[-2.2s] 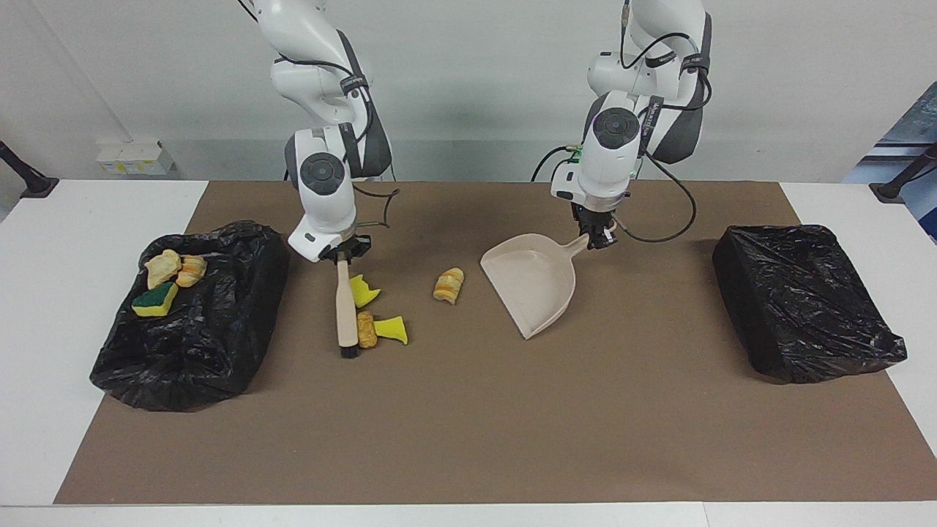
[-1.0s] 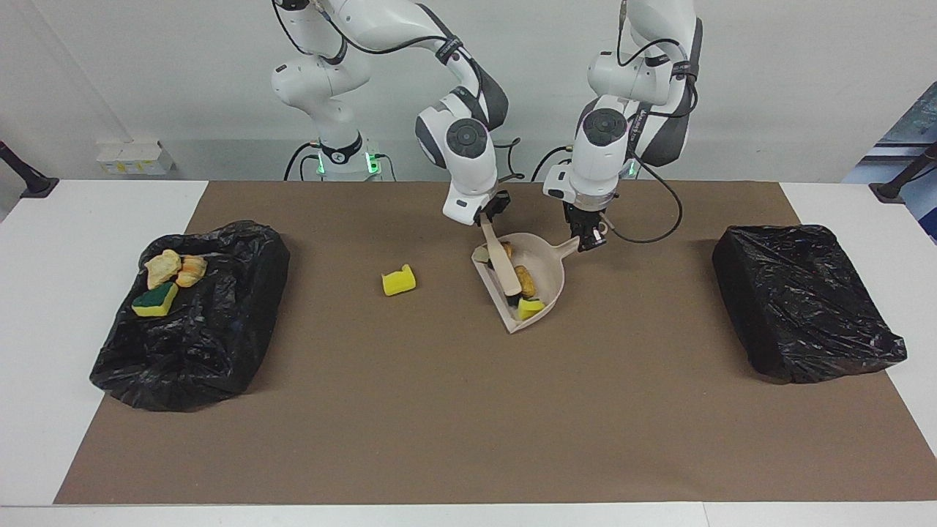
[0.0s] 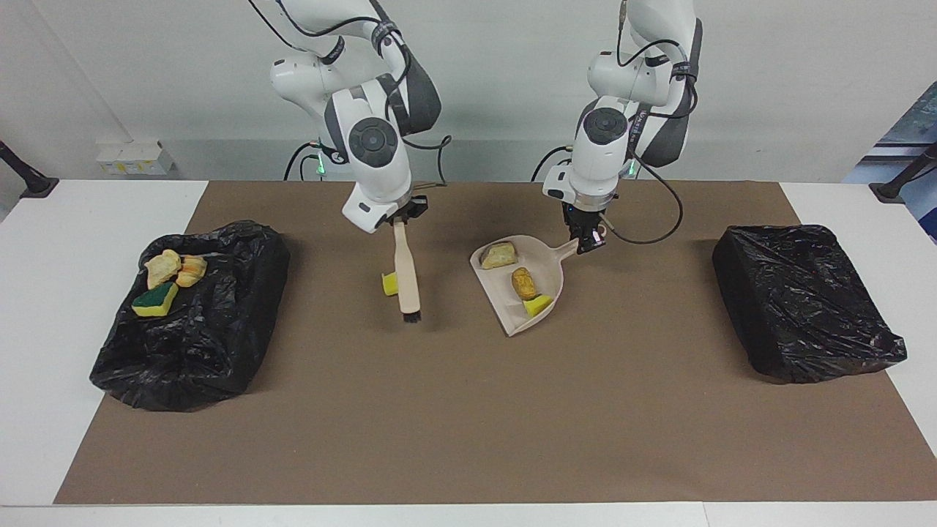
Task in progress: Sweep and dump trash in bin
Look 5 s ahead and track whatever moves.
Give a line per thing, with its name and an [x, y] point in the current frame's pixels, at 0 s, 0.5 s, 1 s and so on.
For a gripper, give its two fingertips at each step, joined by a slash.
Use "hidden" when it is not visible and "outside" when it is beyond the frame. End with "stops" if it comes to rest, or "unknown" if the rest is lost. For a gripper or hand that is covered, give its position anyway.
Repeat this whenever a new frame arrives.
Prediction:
beige hand brush: [406, 271] [372, 267] [413, 264] [479, 262] [484, 263] [451, 262] [487, 237] [508, 227] [502, 227] stops
beige dustpan: [521, 280] [521, 280] [521, 280] [521, 280] [521, 280] [526, 280] [616, 268] [712, 254] [793, 250] [841, 250] [876, 249]
yellow sponge piece: [398, 280] [398, 280] [439, 276] [501, 273] [501, 277] [502, 275] [589, 259] [682, 245] [761, 246] [804, 249] [817, 257]
yellow sponge wedge: [537, 305] [537, 305] [537, 305] [537, 305] [537, 305] [540, 306] [626, 294] [728, 281] [822, 275] [869, 277] [869, 289]
golden brown bread piece: [524, 283] [524, 283] [524, 283] [524, 283] [524, 283] [529, 284] [614, 270] [711, 256] [796, 253] [841, 253] [842, 267]
pale pastry piece: [499, 255] [499, 255] [499, 255] [505, 253] [505, 253] [511, 253] [599, 239] [689, 227] [758, 226] [800, 227] [821, 231]
left gripper: [391, 224]/[406, 220] [364, 224]/[378, 221] [401, 223]/[415, 219] [462, 221]/[478, 217] [466, 220]/[481, 215] [433, 217]/[448, 212] [473, 197]/[486, 195] [494, 192]/[510, 191] [486, 194]/[514, 193] [475, 190]/[517, 190] [410, 197]/[458, 196]
right gripper: [574, 242]/[583, 252] [574, 242]/[583, 252] [574, 242]/[583, 252] [574, 242]/[583, 252] [574, 242]/[583, 252] [580, 244]/[589, 256] [685, 236]/[695, 247] [788, 220]/[800, 230] [864, 202]/[875, 215] [915, 195]/[927, 208] outside

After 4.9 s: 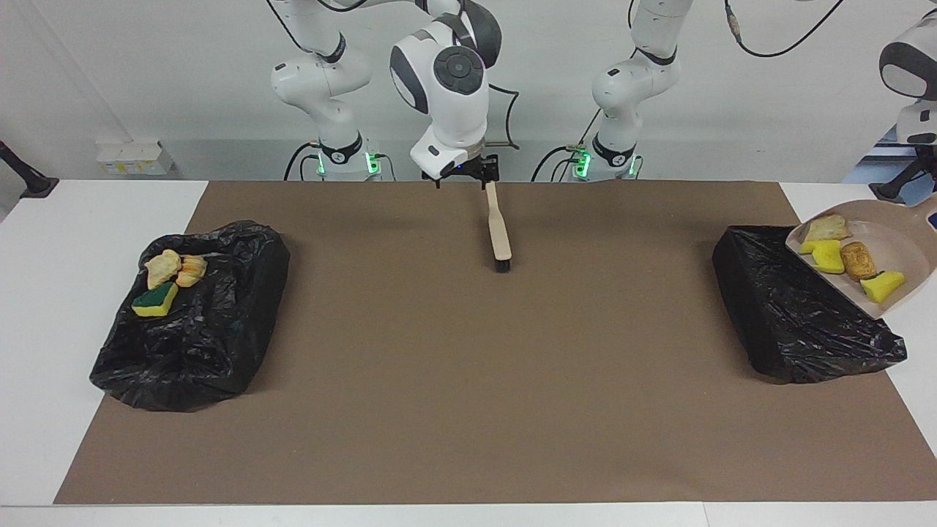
beige dustpan: [871, 252] [888, 242] [887, 231] [837, 240] [727, 280] [666, 303] [609, 330] [565, 346] [525, 351] [515, 351] [515, 351]
yellow sponge piece: [824, 255] [797, 263] stops
yellow sponge wedge: [881, 285] [837, 297] [826, 294] stops
golden brown bread piece: [858, 261] [803, 283] [788, 284] stops
pale pastry piece: [826, 230] [810, 234] [795, 242] [803, 250] stops
left gripper: [438, 187]/[485, 187] [340, 220]/[391, 216] [267, 224]/[323, 221] [233, 224]/[290, 224] [217, 218]/[275, 220] [207, 205]/[265, 208] stops
right gripper: outside outside outside [897, 179]/[915, 189] [768, 213]/[786, 220] [685, 232]/[702, 236] [607, 258]/[625, 260] [557, 275]/[575, 277] [513, 284]/[532, 285] [495, 288]/[530, 289] [536, 285]/[581, 284]

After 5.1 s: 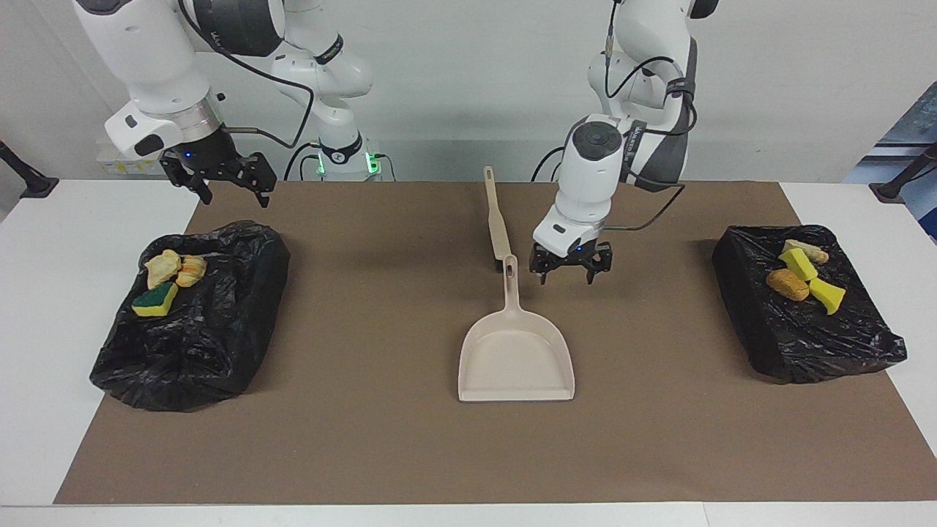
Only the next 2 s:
right gripper: [543, 284]/[590, 283] [643, 241]/[697, 247] [708, 185]/[770, 194] [727, 163]/[791, 173] [722, 158]/[785, 170]

